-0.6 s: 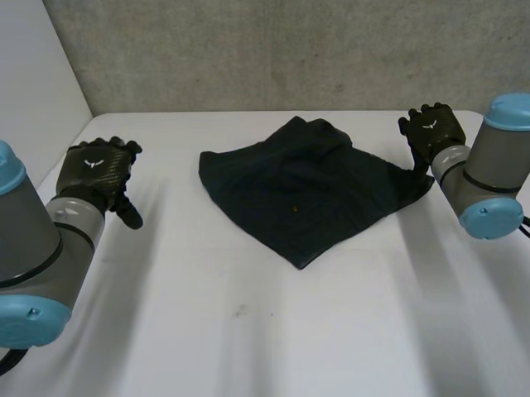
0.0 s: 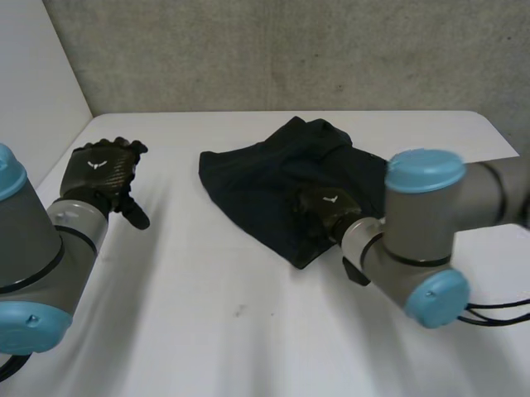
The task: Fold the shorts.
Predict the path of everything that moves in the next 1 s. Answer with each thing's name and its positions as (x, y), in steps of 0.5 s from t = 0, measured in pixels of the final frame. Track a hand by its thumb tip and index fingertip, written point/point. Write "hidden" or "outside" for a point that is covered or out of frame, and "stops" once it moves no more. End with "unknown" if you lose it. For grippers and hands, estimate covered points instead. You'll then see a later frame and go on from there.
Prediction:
right robot hand: (304, 253)/(291, 206) (302, 252)/(291, 221) (303, 247)/(294, 223)

